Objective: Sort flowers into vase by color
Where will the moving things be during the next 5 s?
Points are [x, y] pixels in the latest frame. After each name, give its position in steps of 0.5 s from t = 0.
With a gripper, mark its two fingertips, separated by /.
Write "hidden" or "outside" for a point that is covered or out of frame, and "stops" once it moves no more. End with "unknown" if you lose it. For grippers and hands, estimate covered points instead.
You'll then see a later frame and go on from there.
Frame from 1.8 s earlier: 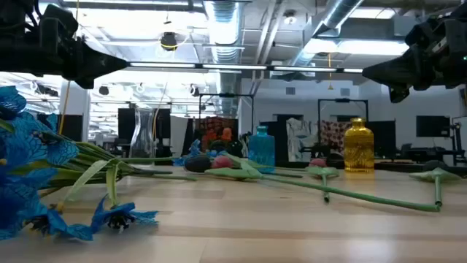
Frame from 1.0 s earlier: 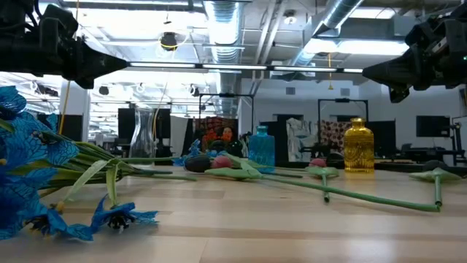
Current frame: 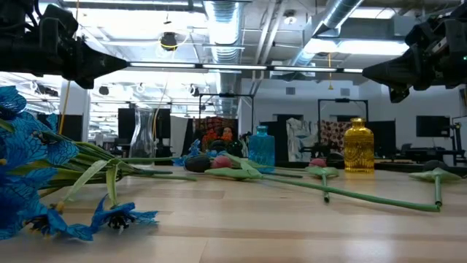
red tulip with long leaves: [91, 165] [91, 165] [91, 165] [91, 165] [91, 165] [91, 165] [91, 165] [91, 166] [93, 168] [99, 162] [107, 153]
blue flower bunch: [58, 172] [58, 172] [58, 172] [58, 172] [58, 172] [58, 172] [58, 172] [59, 172] [62, 171] [66, 167] [69, 162]
robot's left gripper: [125, 66]/[125, 66] [125, 66]/[125, 66] [126, 68]/[126, 67] [127, 75]/[126, 66] [136, 100]/[133, 92] [110, 132]/[104, 122] [91, 157]/[88, 148] [90, 177]/[89, 169] [89, 175]/[88, 172] [88, 173]/[88, 173] [122, 153]/[122, 153]
robot's right gripper: [363, 76]/[362, 77] [363, 76]/[362, 77] [363, 76]/[362, 77] [362, 62]/[362, 63] [361, 63]/[360, 64] [362, 59]/[359, 67] stops

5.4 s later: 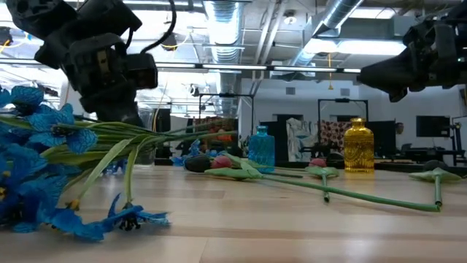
red tulip with long leaves: [113, 145] [117, 145] [122, 144] [124, 144] [124, 144] [124, 144] [123, 143] [120, 140] [106, 94] [159, 137] [170, 56]
blue flower bunch: [71, 157] [72, 157] [73, 157] [73, 157] [73, 157] [73, 157] [70, 159] [64, 164] [66, 170] [64, 175] [64, 174]
robot's left gripper: [147, 142]/[147, 141] [158, 141]/[158, 141] [158, 141]/[158, 141] [158, 141]/[158, 141] [158, 142]/[158, 141] [158, 141]/[158, 141] [158, 141]/[158, 141] [154, 142]/[152, 137] [158, 97]/[154, 84] [150, 34]/[146, 21] [139, 30]/[135, 18]
robot's right gripper: [360, 73]/[356, 80] [340, 74]/[337, 78] [286, 66]/[286, 68] [224, 85]/[222, 82] [204, 115]/[201, 111] [218, 129]/[214, 125] [215, 127]/[213, 125] [215, 125]/[215, 124] [230, 105]/[230, 105] [262, 115]/[262, 115] [260, 82]/[260, 82]

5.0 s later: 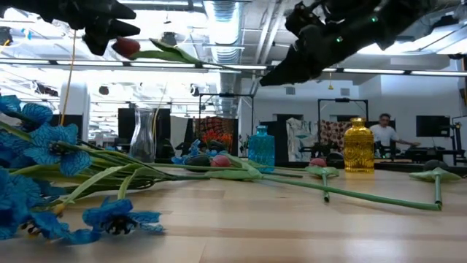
red tulip with long leaves: [170, 56] [172, 47] [178, 27] [173, 6] [169, 1] [169, 1] [162, 2] [146, 15] [135, 25] [132, 35] [134, 46]
robot's left gripper: [139, 30]/[135, 18] [144, 10]/outside [156, 16]/[156, 5] [170, 8]/outside outside outside outside [151, 23]/[152, 23] [139, 30]/[139, 30] [136, 49]/[137, 49] [140, 67]/[141, 67]
robot's right gripper: [260, 82]/[260, 82] [249, 98]/[249, 98] [221, 59]/[221, 60] [199, 33]/[199, 33] [197, 30]/[197, 30] [197, 30]/[198, 30] [196, 31]/[199, 34] [213, 51]/[220, 56] [214, 55]/[220, 60] stops

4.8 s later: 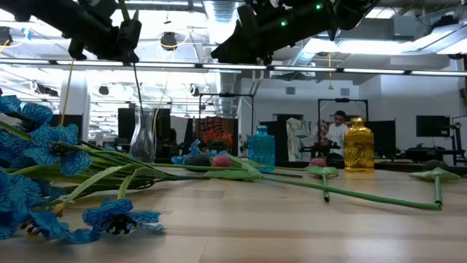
red tulip with long leaves: [131, 42] [138, 53] [139, 64] [131, 76] [130, 80] stops
red tulip with short leaves: [322, 174] [322, 174] [322, 174] [322, 174] [322, 174] [322, 174] [322, 174] [323, 174] [331, 172] [328, 146] [291, 91]
pink tulip: [286, 181] [286, 181] [286, 181] [286, 181] [286, 181] [286, 181] [286, 181] [286, 181] [291, 182] [296, 181] [296, 181]
black tulip: [436, 176] [436, 176] [436, 176] [436, 176] [436, 176] [436, 176] [436, 176] [436, 176] [441, 175] [448, 173] [446, 174]
robot's left gripper: [138, 61]/[138, 61] [144, 75]/[145, 75] [145, 82]/[148, 82] [138, 83]/[147, 81] [121, 75]/[131, 72] [111, 75]/[117, 71] [115, 72]/[119, 67] [115, 72]/[119, 67] [115, 72]/[119, 67] [115, 72]/[119, 67] [124, 56]/[120, 43]
robot's right gripper: [214, 55]/[220, 60] [214, 55]/[220, 60] [214, 55]/[220, 60] [223, 57]/[230, 64] [256, 59]/[262, 67] [292, 96]/[303, 103] [306, 144]/[323, 148] [318, 174]/[333, 175] [324, 177]/[332, 177] [313, 141]/[313, 141] [266, 63]/[266, 63]

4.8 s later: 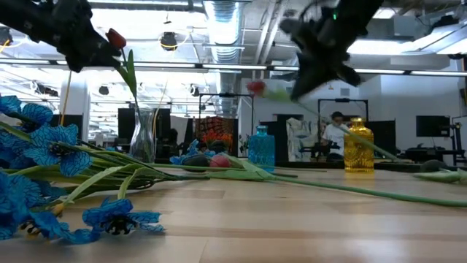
red tulip with short leaves: [307, 111] [266, 60] [240, 28] [239, 27] [239, 27] [238, 26] [237, 22] [217, 17] [175, 16] [153, 14] [159, 23]
robot's left gripper: [121, 64]/[121, 55] [141, 41]/[135, 25] [177, 14]/[173, 0] [221, 14]/[222, 2] [236, 8]/outside [237, 4]/[238, 0] [237, 3]/[237, 1] outside outside outside [163, 16]/[164, 15]
robot's right gripper: [291, 97]/[291, 98] [243, 31]/[244, 31] [239, 17]/[240, 17] [238, 16]/[239, 16] [238, 15]/[239, 16] [238, 14]/[238, 14] [237, 13]/[239, 15] [235, 9]/[241, 18] [236, 15]/[242, 23] stops

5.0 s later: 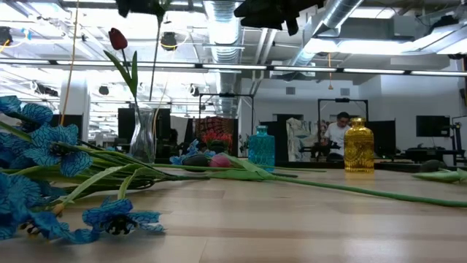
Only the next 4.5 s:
red tulip with short leaves: [159, 23] [159, 46] [156, 43] [152, 47] [147, 56] [153, 79] [160, 92] stops
robot's left gripper: [163, 16]/[164, 15] [164, 37]/[165, 36] [162, 30]/[162, 28] [154, 40]/[155, 39] [148, 49]/[149, 48] [145, 53]/[147, 50] [128, 48]/[132, 44] [124, 11]/[125, 3] outside [132, 10]/outside
robot's right gripper: [236, 15]/[242, 24] [237, 18]/[243, 27] [237, 19]/[243, 28] [237, 21]/[244, 29] [237, 21]/[244, 29] [237, 21]/[244, 29] [238, 23]/[244, 31] [250, 55]/[255, 60] [251, 64]/[255, 70] [237, 126]/[240, 126]

